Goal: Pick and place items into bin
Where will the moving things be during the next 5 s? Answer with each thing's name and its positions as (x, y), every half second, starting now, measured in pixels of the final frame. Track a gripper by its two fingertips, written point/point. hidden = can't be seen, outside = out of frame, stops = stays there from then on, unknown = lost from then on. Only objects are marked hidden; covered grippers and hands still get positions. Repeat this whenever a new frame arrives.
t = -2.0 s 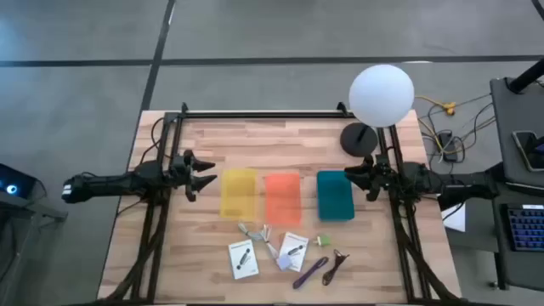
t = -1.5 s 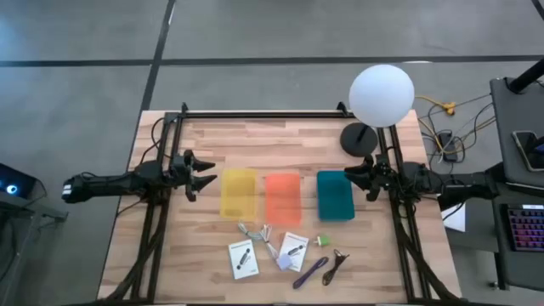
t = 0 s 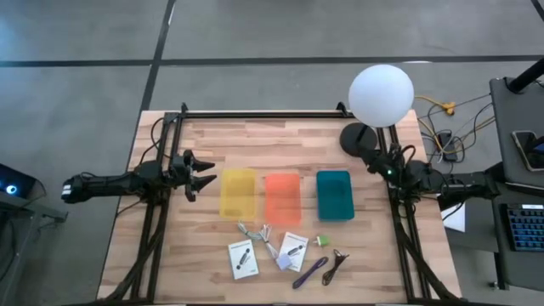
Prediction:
black coiled cable: (335, 267) (335, 267) (335, 267) (335, 267) hidden hidden (335, 267) hidden hidden (291, 250) (264, 206)
robot's left gripper: (217, 167)/(218, 177) (216, 167)/(218, 177) (216, 167)/(218, 177) (217, 167)/(218, 177) (217, 167)/(218, 177) (217, 168)/(218, 177) (217, 168)/(218, 177) (217, 168)/(218, 177) (217, 168)/(218, 177) (211, 157)/(207, 161) (203, 146)/(200, 152)
robot's right gripper: (354, 145)/(355, 144) (345, 198)/(343, 198) (337, 257)/(339, 255) (340, 278)/(336, 267) (340, 277)/(330, 264) (338, 272)/(331, 262) (339, 271)/(335, 264) (335, 269)/(335, 268) (319, 270)/(319, 268) (296, 259)/(297, 258) (265, 211)/(266, 210)

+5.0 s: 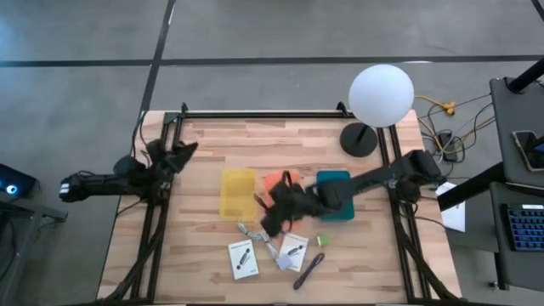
black coiled cable: (264, 206) (248, 187) (246, 188) (248, 188) (247, 189) (243, 191) (239, 193) (240, 197) (242, 193) stops
robot's left gripper: (203, 146)/(200, 152) (222, 171)/(219, 182) (241, 179)/(238, 190) (245, 175)/(244, 185) (248, 181)/(247, 187) (242, 186)/(242, 186) (238, 187)/(238, 188) (240, 187)/(242, 190) (230, 173)/(234, 182) (226, 201)/(223, 213) (228, 207)/(225, 220)
robot's right gripper: (265, 211)/(266, 210) (249, 194)/(250, 193) (247, 195)/(248, 194) (249, 194)/(250, 193) (250, 194)/(250, 193) (259, 200)/(264, 195) (260, 201)/(267, 195) (261, 209)/(268, 203) (266, 211)/(273, 203) (279, 232)/(283, 222) (263, 255)/(268, 246)

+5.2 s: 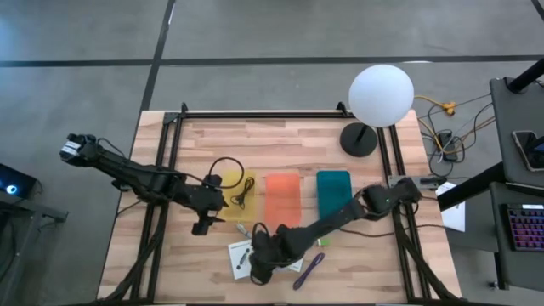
white coiled cable: hidden hidden hidden hidden (269, 241) hidden hidden (245, 182) (237, 173) stops
robot's left gripper: (228, 207)/(225, 220) (229, 207)/(226, 220) (229, 207)/(226, 220) (230, 207)/(227, 220) (231, 207)/(228, 220) (231, 207)/(228, 220) (232, 205)/(229, 218) (239, 195)/(237, 207) (242, 183)/(241, 195) (239, 170)/(240, 181) (245, 177)/(244, 189)
robot's right gripper: (263, 258)/(269, 249) (270, 252)/(276, 242) (270, 249)/(276, 241) (263, 241)/(270, 235) (265, 239)/(268, 237) (265, 240)/(265, 240) (252, 224)/(252, 224) (242, 186)/(243, 186) (234, 179)/(234, 178) (243, 177)/(244, 177) (240, 179)/(240, 178)

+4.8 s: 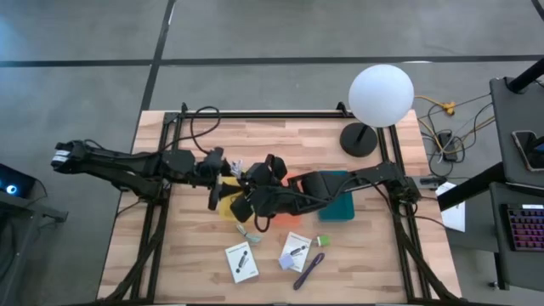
white coiled cable: (239, 173) (242, 173) (238, 171) (238, 171) (239, 167) (238, 180) (236, 198) stops
robot's left gripper: (246, 175)/(245, 187) (242, 181)/(239, 193) (250, 178)/(248, 190) (250, 182)/(250, 185) (247, 172)/(247, 173) (234, 203)/(234, 203) (234, 204)/(236, 203) (230, 204)/(234, 206) (230, 204)/(230, 207) (219, 233)/(217, 237) (223, 235)/(221, 239)
robot's right gripper: (239, 177)/(239, 177) (246, 179)/(246, 178) (241, 175)/(241, 175) (239, 175)/(239, 175) (249, 189)/(251, 186) (261, 194)/(269, 188) (261, 193)/(269, 186) (263, 201)/(269, 193) (264, 220)/(267, 211) (255, 239)/(257, 230) (253, 247)/(255, 239)

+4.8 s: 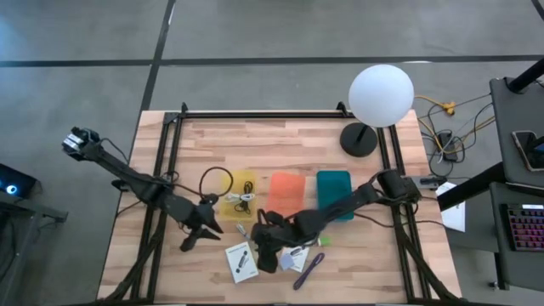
light blue coiled cable: (248, 233) (248, 233) (249, 233) (249, 233) (248, 213) (244, 197) (242, 190) (241, 188) (235, 188) stops
orange plastic bin: (285, 198) (287, 198) (290, 198) (292, 198) (293, 184) (293, 176) stops
robot's left gripper: (222, 234)/(221, 239) (223, 235)/(221, 239) (225, 233)/(223, 237) (226, 233)/(224, 237) (228, 227)/(227, 232) (232, 194)/(233, 202) (237, 187)/(240, 193) (242, 183)/(244, 189) (240, 185)/(241, 185) (236, 184)/(239, 186) (229, 181)/(235, 187)
robot's right gripper: (255, 249)/(257, 241) (253, 244)/(255, 236) (255, 245)/(255, 240) (258, 242)/(258, 241) (257, 235)/(257, 234) (250, 211)/(250, 210) (247, 204)/(247, 203) (244, 203)/(245, 202) (245, 207)/(247, 205) (246, 220)/(251, 212) (256, 219)/(262, 210)

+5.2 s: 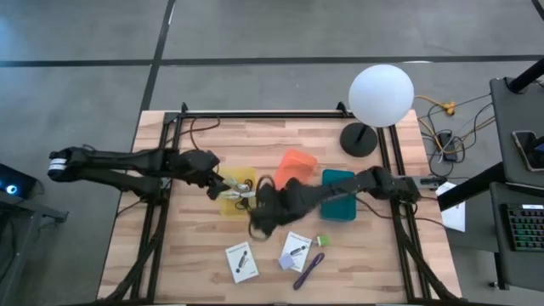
orange plastic bin: (293, 176) (292, 182) (290, 187) (289, 192) (289, 192) (288, 192) (287, 196) (286, 198) (285, 198) (284, 196) (288, 194)
robot's right gripper: (272, 205)/(278, 199) (285, 185)/(287, 184) (284, 202)/(285, 202) (303, 204)/(304, 203) (289, 189)/(290, 188) (276, 174)/(276, 174) (279, 176)/(280, 175) (286, 180)/(287, 180) (276, 176)/(277, 175) (288, 213)/(289, 213) (303, 208)/(304, 208)

